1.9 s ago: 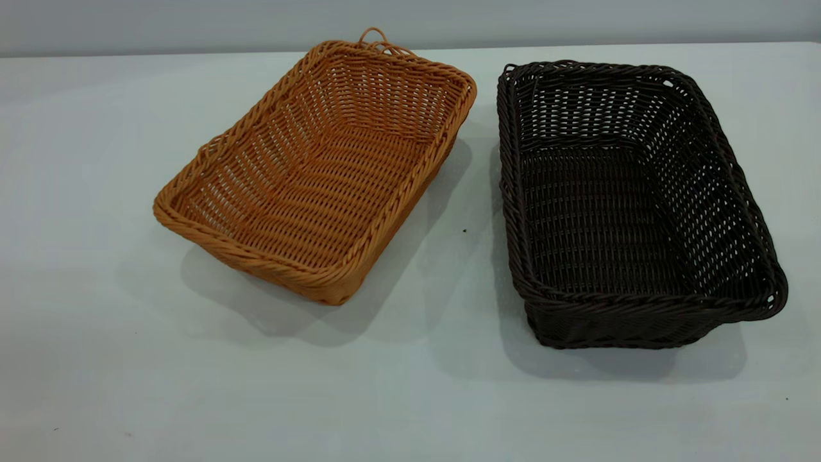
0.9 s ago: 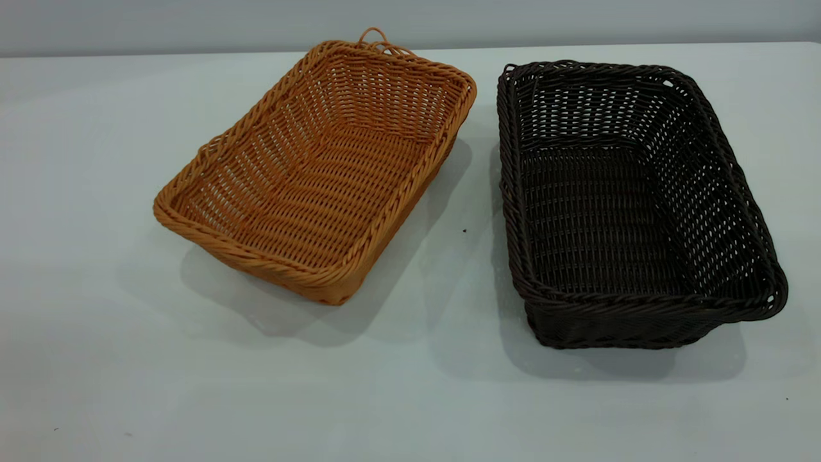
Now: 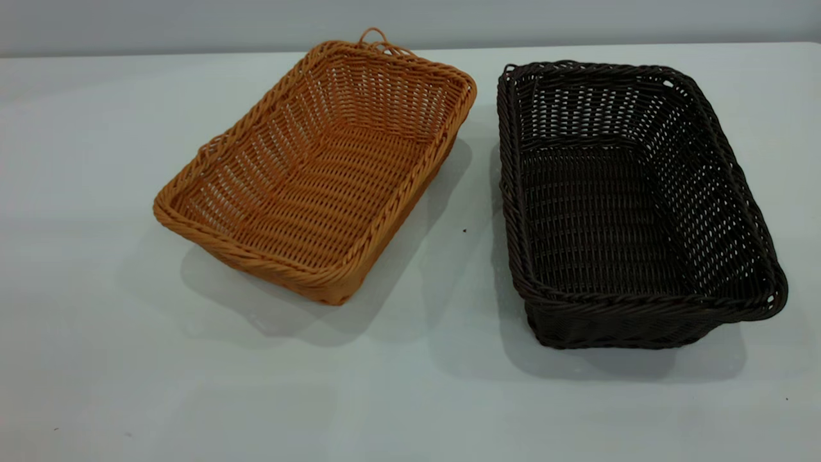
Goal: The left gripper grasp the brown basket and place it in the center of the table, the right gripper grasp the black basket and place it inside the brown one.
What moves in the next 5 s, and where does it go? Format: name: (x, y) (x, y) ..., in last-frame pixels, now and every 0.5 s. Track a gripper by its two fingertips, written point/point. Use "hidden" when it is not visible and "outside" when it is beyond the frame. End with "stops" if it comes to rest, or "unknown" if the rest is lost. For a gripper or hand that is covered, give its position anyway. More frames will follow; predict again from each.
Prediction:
brown wicker basket: (321, 169) (321, 169) (321, 169) (324, 164) (330, 155) (335, 146) (330, 124) (322, 99) (314, 74) (298, 77) (299, 101)
black wicker basket: (631, 204) (631, 204) (631, 204) (631, 204) (631, 204) (631, 204) (630, 203) (629, 202) (629, 200) (609, 154) (618, 97)
robot's left gripper: outside outside outside (167, 57)/(213, 67) (228, 121)/(268, 132) (277, 133)/(283, 135) (258, 20)/(264, 22) (257, 17)/(264, 19) (258, 17)/(264, 19) (255, 22)/(261, 24) (253, 38)/(258, 42)
robot's right gripper: outside outside outside outside outside (781, 137)/outside (604, 202)/(655, 270) (611, 283)/(660, 344) (635, 279)/(678, 327) (639, 260)/(653, 273) (766, 78)/(771, 85)

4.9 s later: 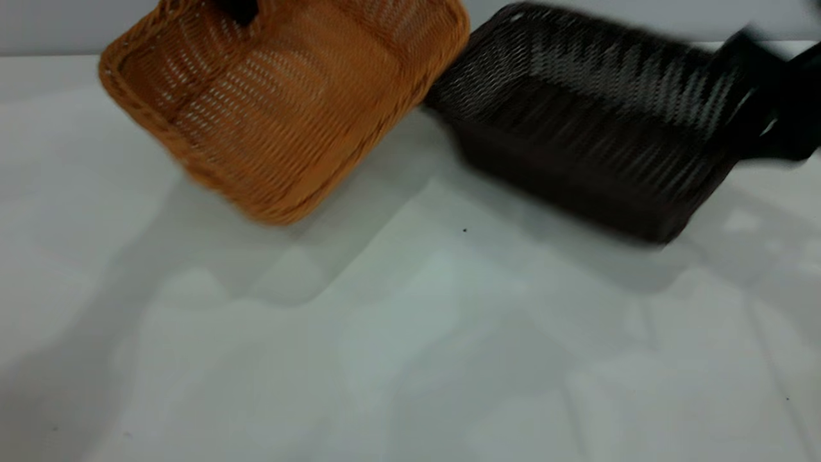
brown wicker basket: (285, 80) (343, 170) (390, 225) (409, 242) (409, 240) (409, 240) (409, 240) (410, 239) stops
black wicker basket: (594, 119) (692, 26) (733, 4) (738, 4) (624, 47) (507, 96) (444, 128) (410, 162) (417, 187) stops
robot's left gripper: (244, 16)/(250, 19) (348, 98)/(348, 103) (423, 169)/(423, 177) (427, 107)/(439, 145) outside/(258, 10) outside outside outside outside outside outside
robot's right gripper: (721, 141)/(727, 147) outside outside outside (802, 21)/(806, 29) (614, 89)/(620, 95) (585, 121)/(592, 125) (586, 149)/(593, 153) (587, 172)/(594, 176) (565, 152)/(602, 173) outside

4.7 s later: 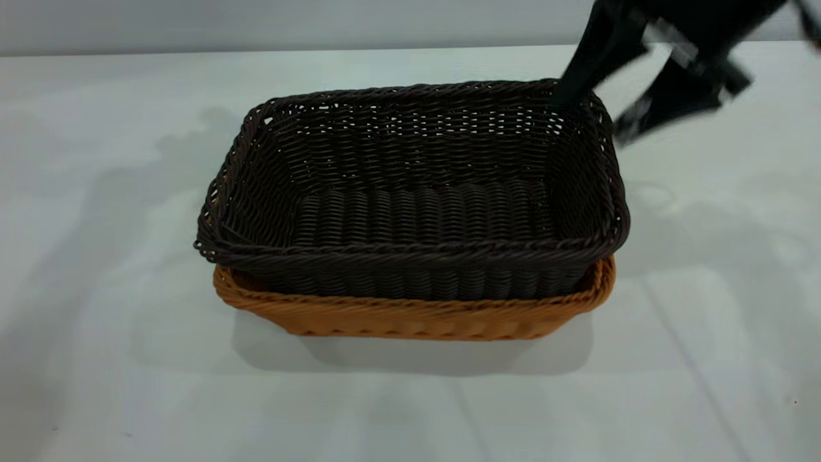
robot's right gripper: (569, 104)/(610, 130) outside outside outside outside outside outside stops

